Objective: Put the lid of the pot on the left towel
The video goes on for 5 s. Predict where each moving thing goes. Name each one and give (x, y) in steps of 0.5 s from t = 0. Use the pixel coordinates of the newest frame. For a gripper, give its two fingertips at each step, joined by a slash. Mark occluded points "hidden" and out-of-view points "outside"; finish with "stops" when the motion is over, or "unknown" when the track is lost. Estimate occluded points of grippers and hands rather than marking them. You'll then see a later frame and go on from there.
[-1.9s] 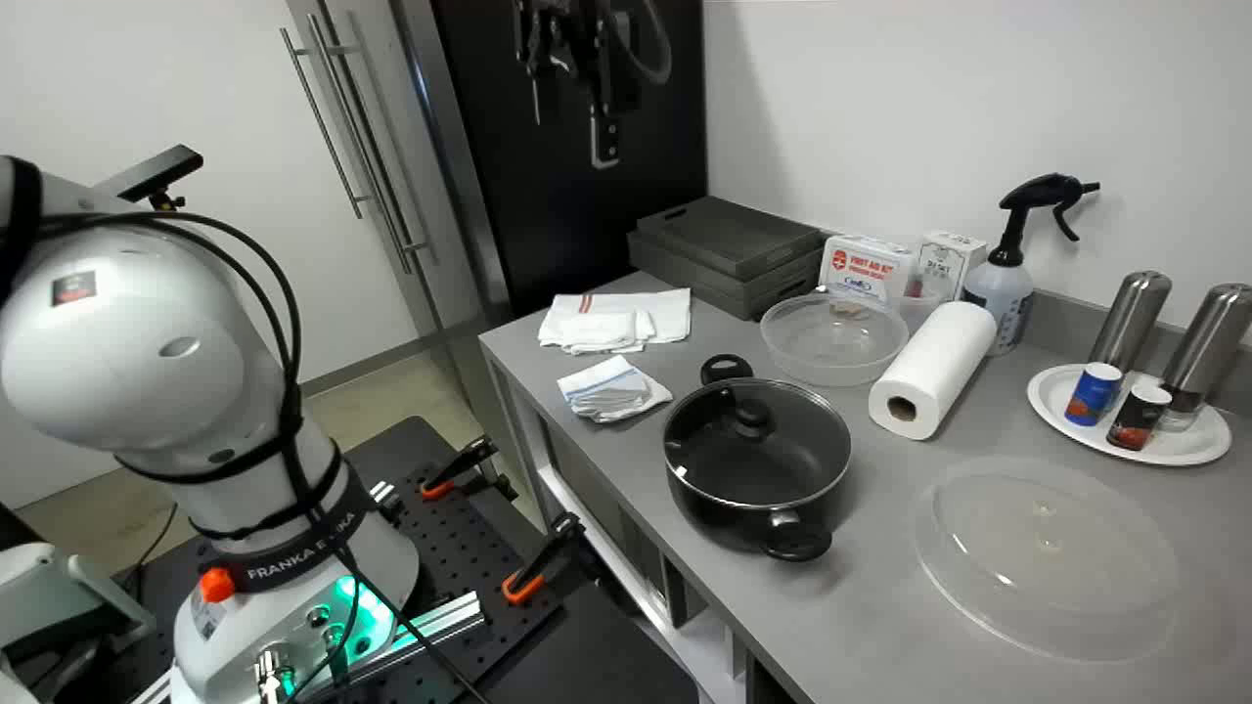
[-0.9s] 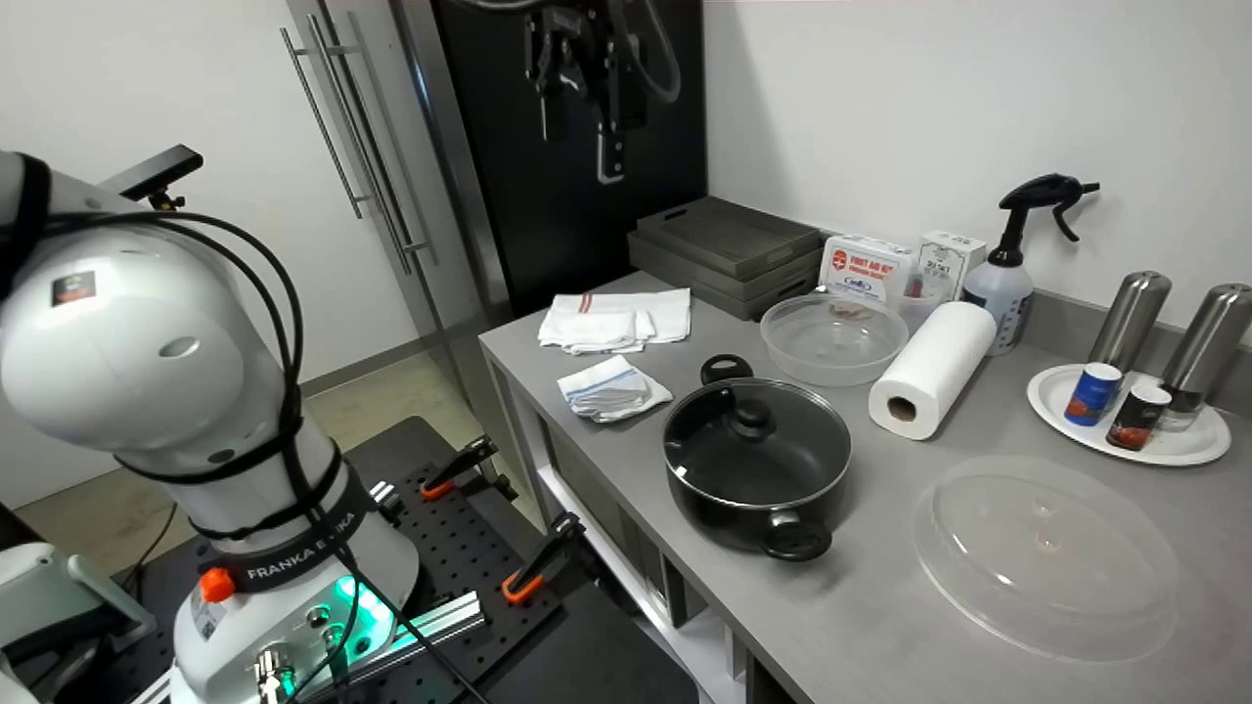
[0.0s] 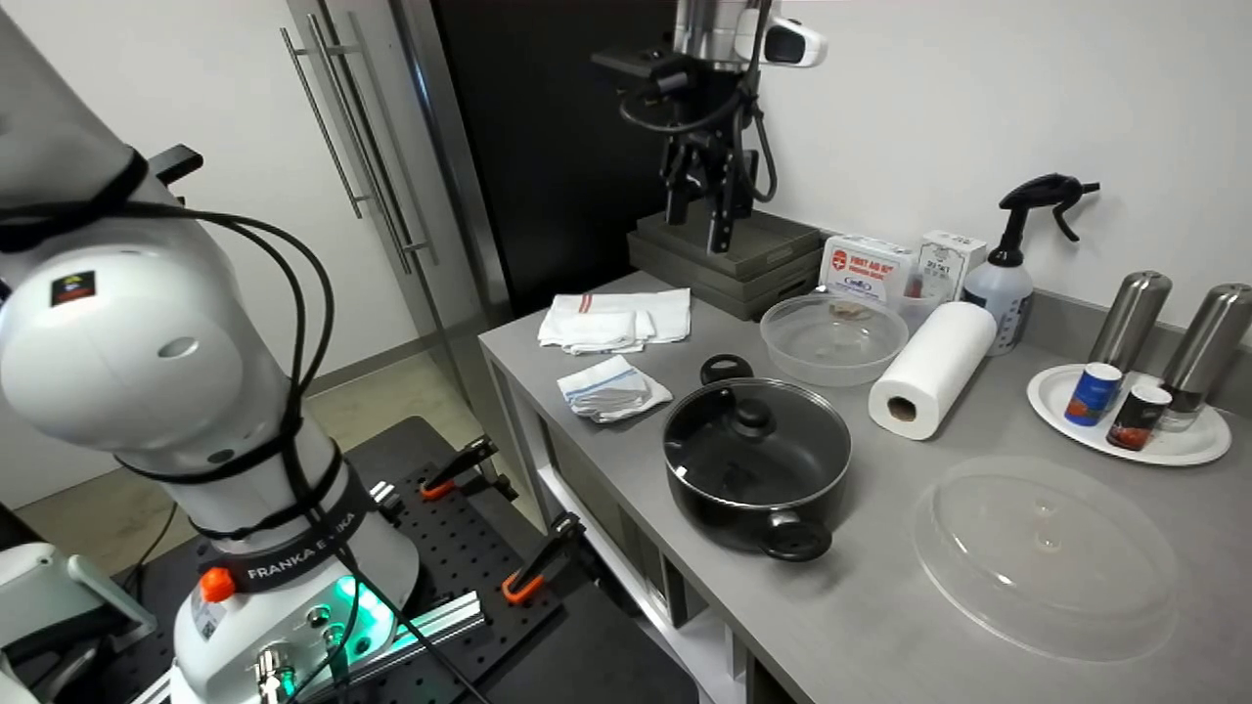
gripper: (718, 255)/(680, 227) (761, 297)/(729, 268) (776, 336)/(749, 306) (775, 366)/(753, 334) (781, 385)/(768, 348) (777, 411)/(767, 370) (763, 426)/(755, 385) (756, 427)/(749, 386) (753, 434)/(747, 396) (753, 430)/(750, 408) (753, 430)/(750, 408)

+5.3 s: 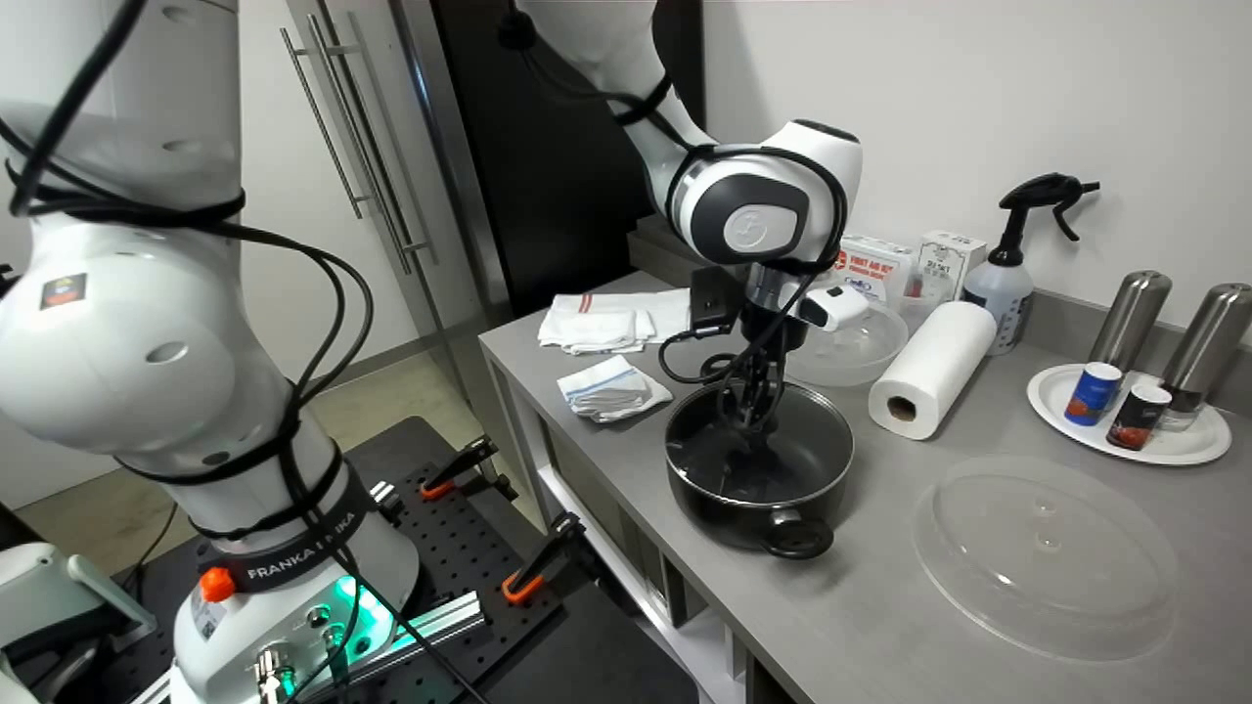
glass pot lid with black knob: (759, 440) (772, 426) (786, 409) (788, 388) (787, 367) (762, 343) (723, 331) (691, 324) (663, 318) (641, 319) (626, 320)
gripper: (754, 430)/(750, 408) (762, 419)/(758, 397) (778, 398)/(773, 375) (791, 382)/(784, 359) (786, 362)/(773, 343) (762, 327)/(745, 315) (724, 311)/(704, 305) (690, 300)/(669, 297) (666, 298)/(645, 297) (647, 300)/(625, 301) (628, 301)/(606, 305)

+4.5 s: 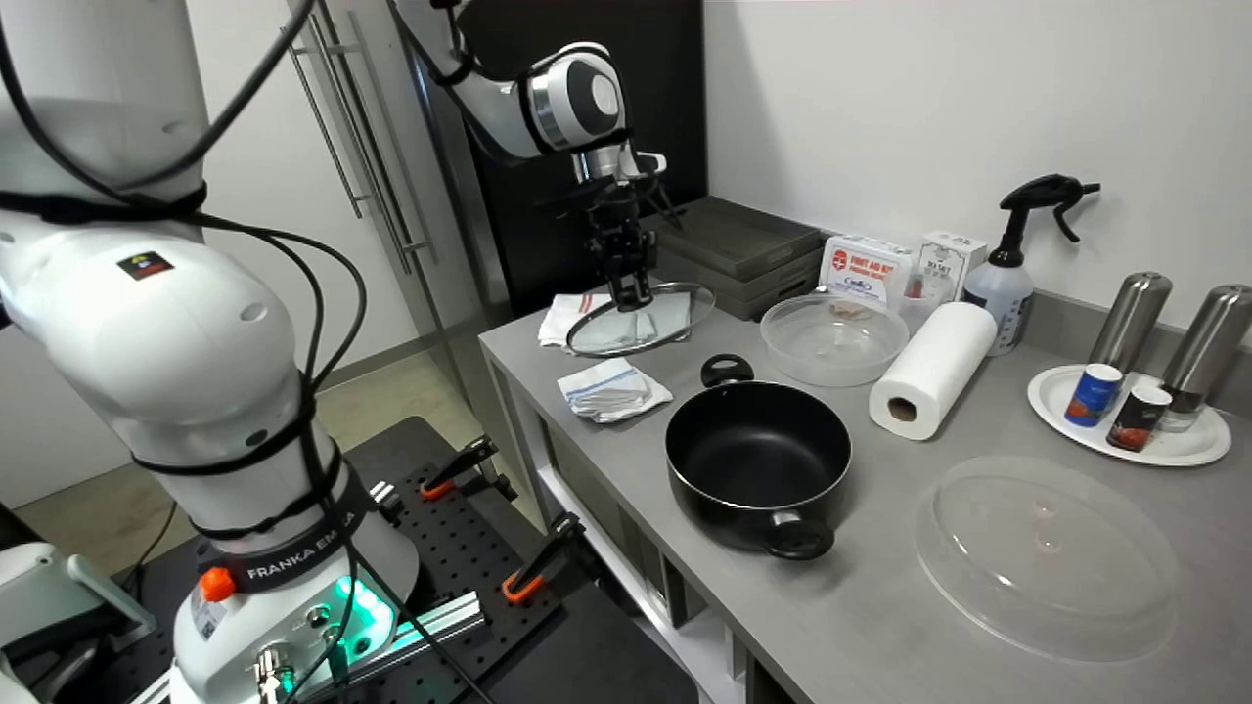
glass pot lid with black knob: (640, 319) (625, 320) (612, 321) (611, 321) (601, 323) (587, 322) (573, 321) (586, 320) (599, 319) stops
gripper: (646, 300)/(624, 301) (626, 301)/(605, 305) (617, 302)/(595, 307) (619, 301)/(596, 306) (611, 304)/(588, 310) (593, 307)/(570, 313) (583, 302)/(560, 307) (591, 296)/(569, 300) (608, 302)/(587, 306) (614, 305)/(593, 308) (610, 296)/(589, 297)

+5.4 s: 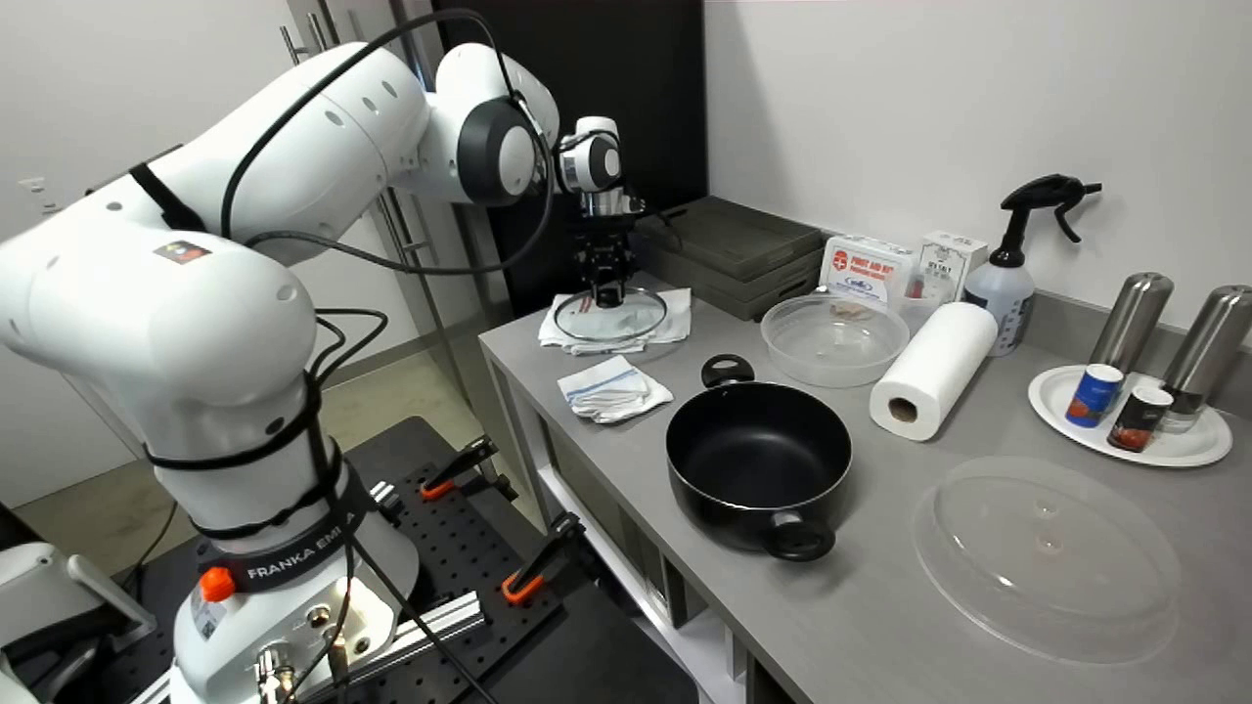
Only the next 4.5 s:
gripper: (621, 299)/(600, 300) (629, 309)/(602, 309) (637, 296)/(599, 296) (654, 276)/(616, 280) (679, 238)/(640, 248) (697, 236)/(655, 246) (704, 233)/(660, 239) (701, 239)/(657, 239) (686, 281)/(646, 267) (669, 321)/(632, 295)

